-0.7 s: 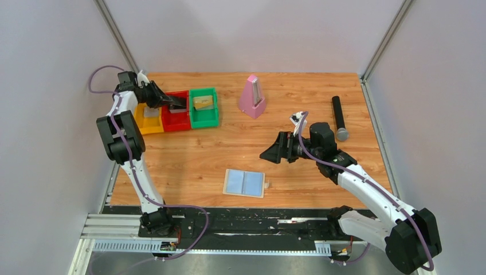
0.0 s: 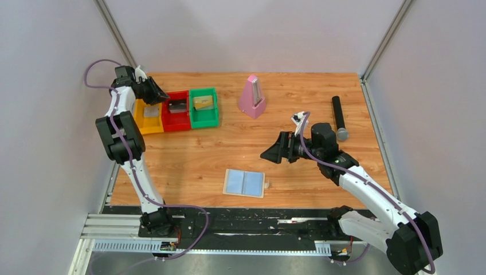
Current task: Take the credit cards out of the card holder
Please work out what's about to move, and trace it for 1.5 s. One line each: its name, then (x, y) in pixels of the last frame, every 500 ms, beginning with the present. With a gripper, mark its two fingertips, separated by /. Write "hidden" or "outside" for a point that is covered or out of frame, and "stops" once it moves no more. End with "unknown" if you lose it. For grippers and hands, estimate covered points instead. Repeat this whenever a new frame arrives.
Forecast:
robot's left gripper: (167, 99)/(170, 97) (178, 104)/(181, 102) (203, 114)/(211, 113) (192, 137)/(208, 139)
robot's right gripper: (261, 155)/(274, 152) (267, 151)/(284, 151) (278, 143)/(297, 145) (285, 146)/(303, 148)

